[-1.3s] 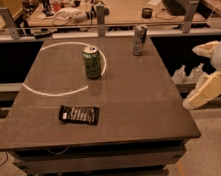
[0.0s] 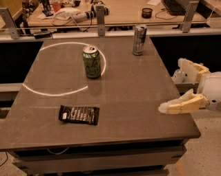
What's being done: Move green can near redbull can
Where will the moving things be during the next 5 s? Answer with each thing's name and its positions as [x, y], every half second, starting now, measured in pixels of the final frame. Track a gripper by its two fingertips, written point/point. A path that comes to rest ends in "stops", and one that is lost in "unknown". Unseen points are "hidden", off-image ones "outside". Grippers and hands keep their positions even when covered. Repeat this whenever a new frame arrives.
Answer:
robot gripper: [160, 109]/[180, 62] [154, 110]/[174, 65] [148, 113]/[170, 69] [142, 115]/[166, 72] [130, 110]/[158, 71] [118, 101]/[148, 67] [109, 91]/[138, 61] [100, 83]/[128, 56] [90, 78]/[117, 52] [84, 75]/[109, 49] [81, 69]/[100, 50]

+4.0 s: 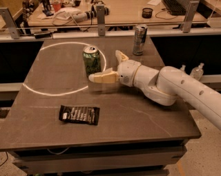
green soda can: [92, 62] [92, 62] [92, 62] [92, 62] [98, 62] [124, 64] [151, 65] [171, 63] [170, 59] [155, 49] [151, 46]
robot gripper: [90, 78]/[117, 52] [84, 75]/[109, 49] [81, 69]/[100, 50] [81, 65]/[94, 53] [88, 64]/[100, 53] [112, 66]/[126, 55] [138, 66]/[154, 56] [158, 63]/[175, 54] [158, 58]/[175, 51] [144, 49]/[160, 42] [141, 46]/[155, 40]

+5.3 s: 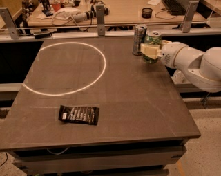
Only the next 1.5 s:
green soda can: [152, 47] [162, 50] [162, 50] [157, 47]
robot gripper: [142, 47]/[155, 40] [152, 50]/[166, 43] [152, 49]/[166, 42] [147, 47]/[161, 41]

